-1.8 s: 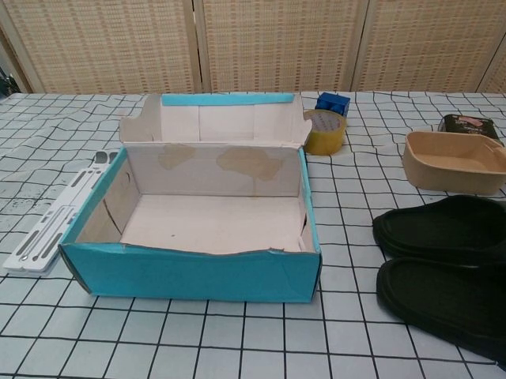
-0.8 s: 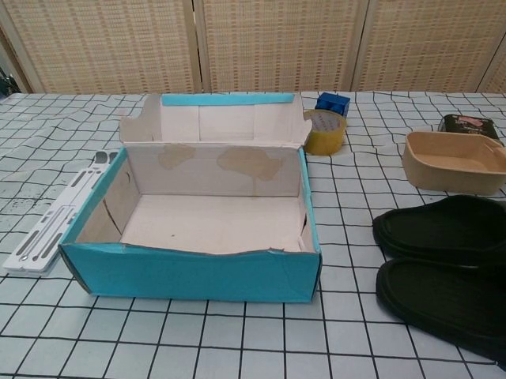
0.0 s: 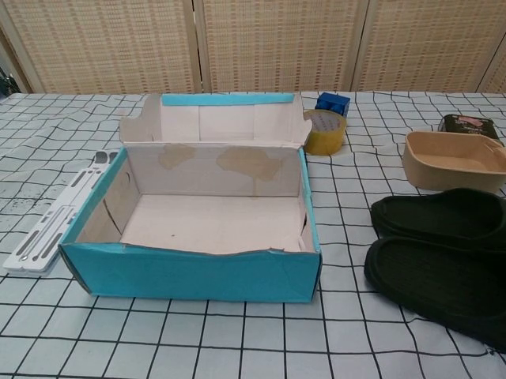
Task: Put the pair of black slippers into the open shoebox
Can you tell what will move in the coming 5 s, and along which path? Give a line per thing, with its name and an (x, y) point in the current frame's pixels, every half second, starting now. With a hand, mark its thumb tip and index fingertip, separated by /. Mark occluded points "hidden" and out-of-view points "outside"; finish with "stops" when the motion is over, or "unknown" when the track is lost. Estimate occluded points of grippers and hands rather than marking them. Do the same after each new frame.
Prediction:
black slipper: (470, 294) (474, 254) (456, 211) (353, 197) (246, 196) (219, 196) (221, 205) (231, 232) (234, 238) stops
turquoise cardboard shoebox: (201, 212) (201, 212) (201, 212) (201, 212) (201, 212) (200, 211) (199, 209) (209, 209) (222, 215) stops
five-fingered robot hand: outside outside (504, 229)/(459, 131) (421, 227)/(366, 133) (309, 221)/(251, 136) (270, 218)/(222, 142) (266, 225)/(223, 161) (280, 242)/(232, 194) (299, 236)/(236, 166) (362, 197)/(303, 114) (504, 223)/(439, 142)

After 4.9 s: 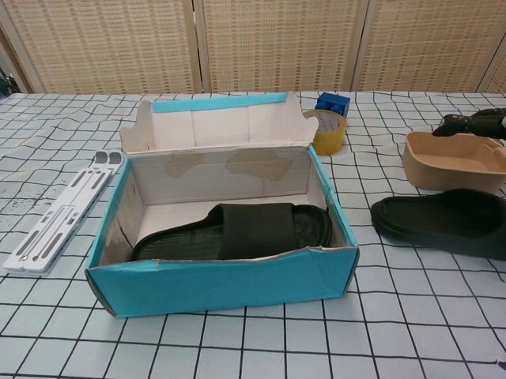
black slipper: (462, 224) (462, 224) (462, 224) (462, 224) (462, 224) (461, 223) (456, 214) (408, 181) (332, 134) (231, 131) (206, 160)
five-fingered robot hand: (504, 217)/(432, 133) (504, 249)/(465, 175) (504, 245)/(467, 166) (504, 248)/(468, 178) (504, 248)/(460, 188) (504, 246)/(457, 189) (504, 239)/(456, 180) (464, 212)/(412, 142) (395, 173)/(340, 89) (293, 171)/(244, 87) (258, 193)/(212, 120)

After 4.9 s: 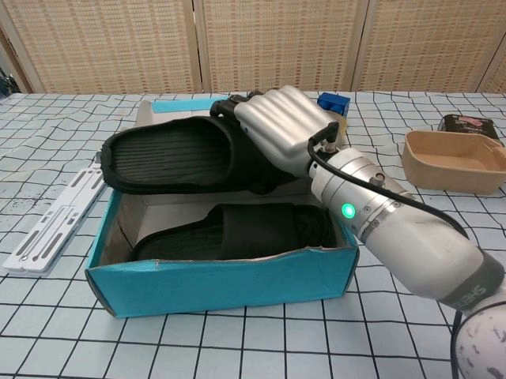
black slipper: (234, 238) (236, 241) (236, 245) (236, 253) (235, 244) (235, 244) (199, 260) (200, 260) (208, 258) stops
black slipper: (205, 156) (213, 178) (217, 187) (213, 195) (211, 178) (211, 180) (190, 196) (199, 200) (212, 202) stops
turquoise cardboard shoebox: (222, 215) (220, 212) (221, 212) (222, 219) (221, 212) (219, 212) (182, 225) (187, 225) (198, 223) stops
five-fingered robot hand: (257, 189)/(211, 114) (261, 209)/(215, 141) (265, 218)/(219, 152) (267, 223)/(218, 156) (261, 207)/(209, 122) (236, 208)/(193, 118) (188, 211)/(177, 182) (199, 218)/(186, 195) (223, 217)/(195, 179) (230, 201)/(188, 121) (380, 206)/(328, 108)

